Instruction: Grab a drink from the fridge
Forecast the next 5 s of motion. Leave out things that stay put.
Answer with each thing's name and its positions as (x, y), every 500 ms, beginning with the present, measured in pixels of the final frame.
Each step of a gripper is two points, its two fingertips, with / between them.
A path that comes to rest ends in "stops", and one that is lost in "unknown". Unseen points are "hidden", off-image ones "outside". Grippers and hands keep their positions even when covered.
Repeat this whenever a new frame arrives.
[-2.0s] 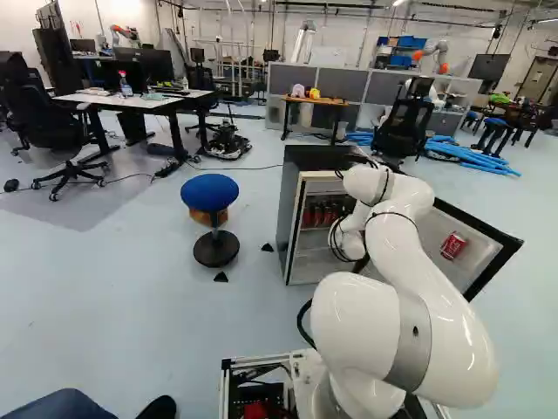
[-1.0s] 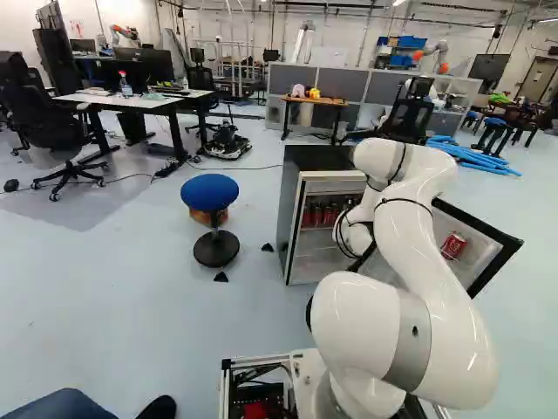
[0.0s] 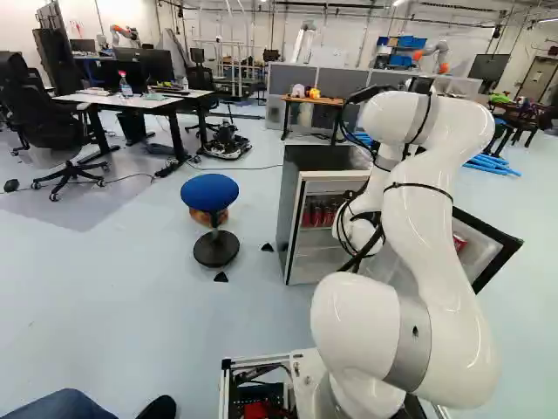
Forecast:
robot's right gripper: (346, 210)/(356, 212) (345, 209)/(356, 212) (343, 209)/(354, 211) (342, 204)/(353, 206) (344, 197)/(356, 199) (345, 194)/(357, 196) (343, 185)/(355, 186) (340, 176)/(352, 177) (337, 171)/(350, 172) (335, 167)/(347, 168) (331, 161)/(343, 162)

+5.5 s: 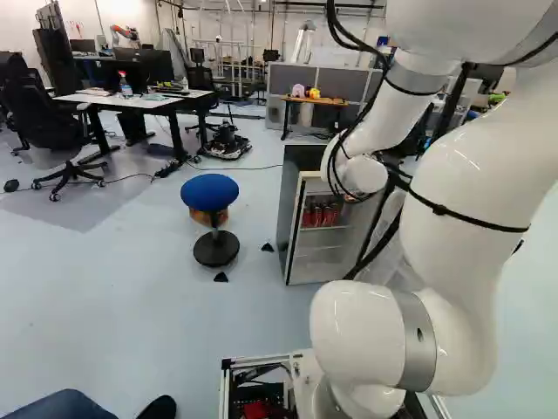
robot's right gripper: (329, 153)/(341, 153) (326, 148)/(337, 149) (323, 147)/(334, 148) (322, 148)/(332, 149) (319, 145)/(329, 146) (318, 144)/(328, 145) (318, 145)/(328, 146) (318, 146)/(327, 147) (311, 147)/(337, 149) (315, 150)/(344, 153) (325, 150)/(356, 153)

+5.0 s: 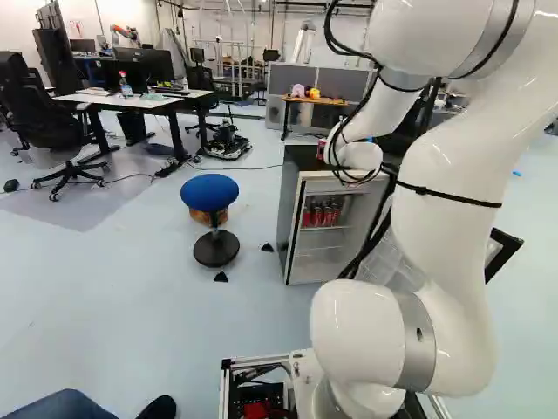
robot's right gripper: (325, 150)/(356, 153) (336, 151)/(369, 154) (350, 154)/(385, 159) (364, 165)/(401, 171) (378, 174)/(418, 182) (388, 186)/(429, 196) (400, 185)/(442, 198) (412, 184)/(453, 199) (423, 184)/(464, 201) (432, 185)/(473, 203) (436, 187)/(475, 207)

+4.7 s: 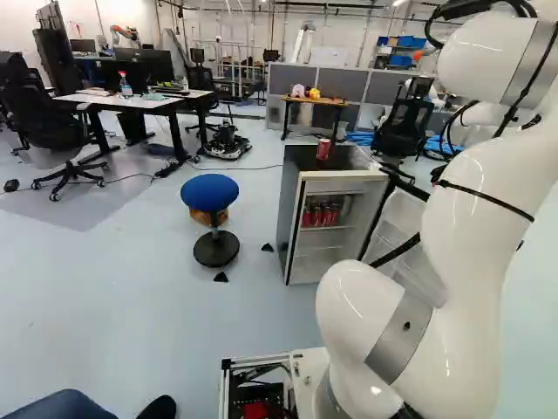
robot's right gripper: (435, 186)/(475, 205) (437, 188)/(475, 208) (435, 189)/(472, 209) (433, 190)/(468, 211) (435, 193)/(469, 214) (438, 194)/(471, 215) (436, 198)/(469, 219) (436, 199)/(470, 221) (437, 202)/(471, 224) (437, 204)/(472, 227) (437, 206)/(473, 230)

